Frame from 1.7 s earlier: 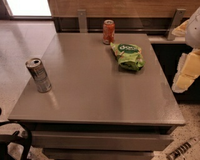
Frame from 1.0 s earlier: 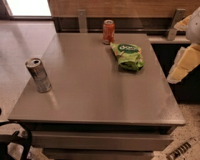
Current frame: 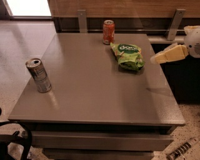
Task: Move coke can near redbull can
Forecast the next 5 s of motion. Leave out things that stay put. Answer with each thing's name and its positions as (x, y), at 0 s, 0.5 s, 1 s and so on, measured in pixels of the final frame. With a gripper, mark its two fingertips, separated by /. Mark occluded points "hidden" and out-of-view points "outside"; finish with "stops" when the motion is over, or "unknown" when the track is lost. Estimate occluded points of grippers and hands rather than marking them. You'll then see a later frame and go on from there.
robot gripper: (152, 60)/(185, 29) (150, 48)/(186, 18) (142, 43)/(176, 17) (130, 43)/(159, 21) (119, 43)/(145, 24) (111, 43)/(134, 26) (110, 42)/(132, 23) (109, 40)/(130, 21) (106, 38)/(126, 21) (103, 37)/(124, 22) (102, 36)/(120, 23)

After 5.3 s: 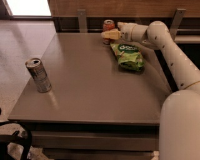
red coke can: (109, 32) (109, 32) (108, 32) (108, 30) (111, 23) (113, 18) (112, 18) (105, 24) (97, 33) (95, 35) (89, 42)
robot gripper: (102, 35)/(118, 23) (103, 33)/(114, 25) (103, 32)/(112, 25) (103, 30)/(112, 23) (106, 23)/(115, 16) (107, 19)/(117, 11) (106, 20)/(116, 11) (99, 26)/(109, 16) (91, 35)/(102, 24) (88, 37)/(99, 27) (82, 45)/(93, 34)

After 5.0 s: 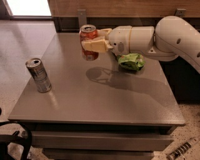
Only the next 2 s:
red coke can: (89, 42) (78, 55) (69, 69) (66, 76) (65, 76)
robot gripper: (82, 45)/(93, 34) (72, 58)/(83, 46) (63, 73)/(73, 59) (61, 80)/(69, 65) (60, 80)/(68, 66)

